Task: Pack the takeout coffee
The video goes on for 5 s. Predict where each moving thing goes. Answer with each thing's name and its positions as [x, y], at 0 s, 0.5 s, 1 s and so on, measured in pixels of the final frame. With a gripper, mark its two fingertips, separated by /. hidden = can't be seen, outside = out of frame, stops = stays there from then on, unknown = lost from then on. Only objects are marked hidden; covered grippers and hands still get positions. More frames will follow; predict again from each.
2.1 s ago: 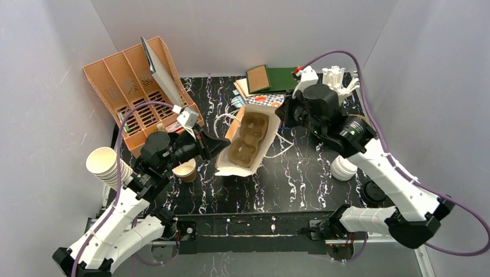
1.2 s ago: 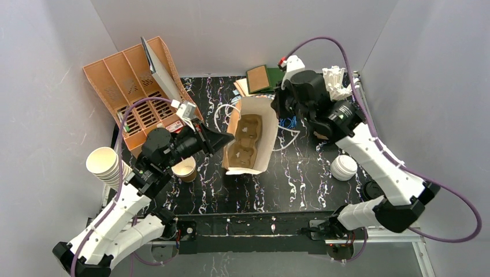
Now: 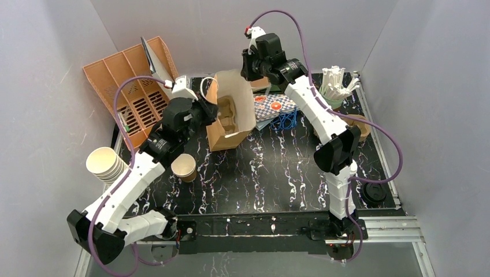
brown paper bag: [230, 111] [221, 112] [219, 113] stops
brown paper cup: [185, 168] [185, 168] [185, 168] [185, 168] [185, 168] [196, 172] [221, 178] [242, 182] [252, 181] [248, 177] [244, 172]
brown paper cup: [184, 166] [184, 166] [184, 166] [184, 166] [184, 166] [195, 169] [221, 176] [241, 180] [250, 178] [246, 175] [241, 171]
robot's left gripper: [216, 106]/[218, 105] [200, 102]/[215, 97] [171, 108]/[197, 102] [175, 151]/[186, 149] [183, 163]/[198, 160] [192, 167]/[203, 166] [216, 174]/[218, 174] [248, 176]/[249, 177] [258, 176]/[260, 176] [254, 173]/[255, 173] [241, 164]/[243, 165]
robot's right gripper: [241, 73]/[243, 73] [232, 70]/[251, 64] [246, 68]/[267, 62] [263, 116]/[282, 110] [270, 141]/[287, 136] [272, 145]/[289, 140] [271, 161]/[287, 157] [263, 183]/[274, 174] [251, 192]/[259, 173] [247, 188]/[253, 173] [242, 182]/[248, 166]

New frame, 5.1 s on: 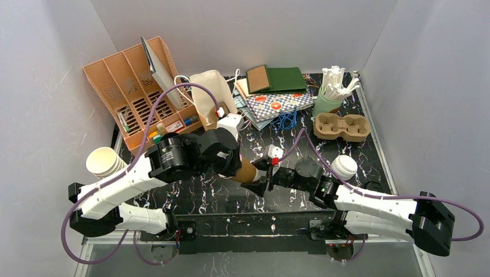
brown paper cup: [243, 171] [233, 178] [224, 183] [225, 180] [225, 179] [229, 179] [237, 176] [237, 176] [237, 176] [238, 176] [244, 175]
brown paper cup: [240, 170] [230, 177] [221, 183] [222, 179] [222, 178] [227, 177] [234, 174] [234, 174] [234, 174] [233, 173] [218, 167]
robot's left gripper: [238, 164]/[241, 164] [241, 163]/[242, 164] [223, 168]/[228, 170] [199, 173]/[212, 172] [197, 171]/[210, 169] [208, 172]/[218, 172] [225, 171]/[230, 173] [224, 171]/[229, 173] [224, 170]/[228, 172] [225, 171]/[226, 171] [214, 164]/[215, 164]
robot's right gripper: [242, 182]/[247, 166] [247, 192]/[254, 173] [243, 194]/[251, 175] [230, 189]/[237, 169] [225, 190]/[229, 170] [232, 189]/[237, 172] [237, 188]/[242, 171] [238, 189]/[243, 172] [238, 189]/[243, 171] [238, 188]/[243, 170] [243, 190]/[248, 173]

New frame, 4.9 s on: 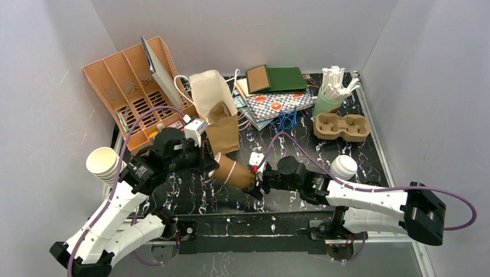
brown paper cup: [242, 177] [250, 171] [254, 169] [253, 169] [254, 168] [255, 170] [256, 170] [257, 171] [257, 171] [256, 173] [252, 177]
brown paper cup: [226, 169] [194, 161] [197, 172] [198, 174] [196, 178] [196, 179] [195, 172] [193, 164] [188, 168] stops
robot's left gripper: [218, 165]/[219, 165] [192, 156]/[194, 156] [197, 164]/[199, 164] [202, 162]/[214, 163] [185, 167]/[202, 163] [180, 176]/[196, 168] [186, 177]/[199, 169] [196, 154]/[198, 154] [194, 167]/[196, 167] [191, 160]/[207, 160] [224, 161]/[231, 160]
robot's right gripper: [241, 189]/[246, 172] [249, 184]/[257, 168] [251, 180]/[261, 166] [250, 181]/[259, 166] [252, 180]/[261, 166] [252, 181]/[262, 167] [254, 182]/[263, 167] [255, 183]/[264, 168] [255, 184]/[264, 169] [255, 184]/[263, 170] [251, 191]/[257, 175]

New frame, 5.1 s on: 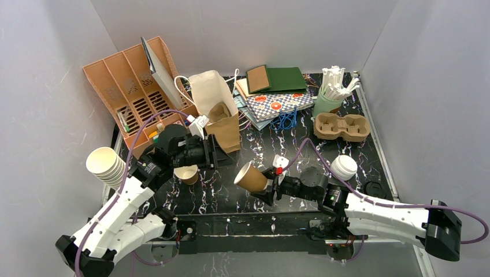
brown paper cup: [251, 178] [250, 179] [244, 179] [238, 178] hidden hidden [252, 169] stops
robot's left gripper: [230, 164]/[236, 162] [239, 173]/[245, 173] [246, 176]/[247, 176] [242, 183]/[243, 183] [255, 175]/[256, 176] [258, 168]/[269, 176] [256, 156]/[273, 167] [244, 158]/[262, 170] [242, 159]/[260, 170] stops
robot's right gripper: [250, 192]/[256, 175] [248, 192]/[254, 175] [247, 193]/[254, 172] [266, 160]/[286, 152] [308, 145]/[329, 152] [328, 150]/[346, 164] [338, 152]/[353, 168] [339, 153]/[354, 168] [340, 157]/[352, 171] [337, 156]/[346, 167] [332, 157]/[342, 168]

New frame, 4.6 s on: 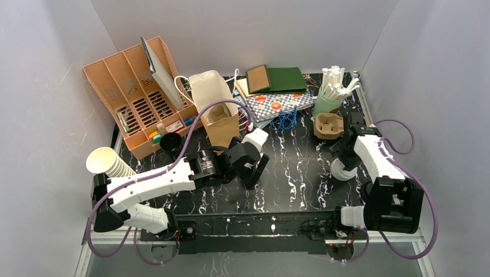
stack of white lids: [344, 168] [343, 167] [342, 165] [342, 165] [341, 165] [340, 163] [334, 158] [331, 156] [328, 154] stops
robot's right gripper: [336, 157]/[345, 168] [331, 157]/[341, 168] [333, 142]/[348, 157] [336, 153]/[352, 168] [337, 152]/[352, 168] [338, 153]/[352, 167] [328, 147]/[342, 161] [321, 138]/[338, 151] [323, 140]/[341, 153] stops

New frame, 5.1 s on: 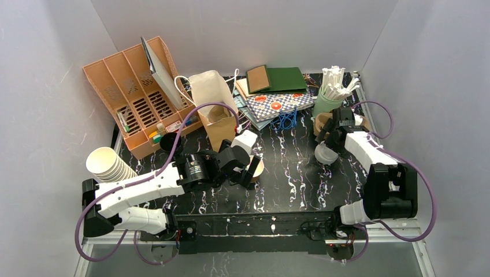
robot's left gripper: [233, 162]/[251, 172] [233, 162]/[251, 172] [233, 162]/[251, 172] [233, 162]/[251, 172] [233, 162]/[251, 172] [233, 162]/[251, 173] [234, 162]/[252, 173] [283, 158]/[290, 162] [305, 149]/[306, 149] [315, 142]/[316, 142] [314, 142]/[315, 142]

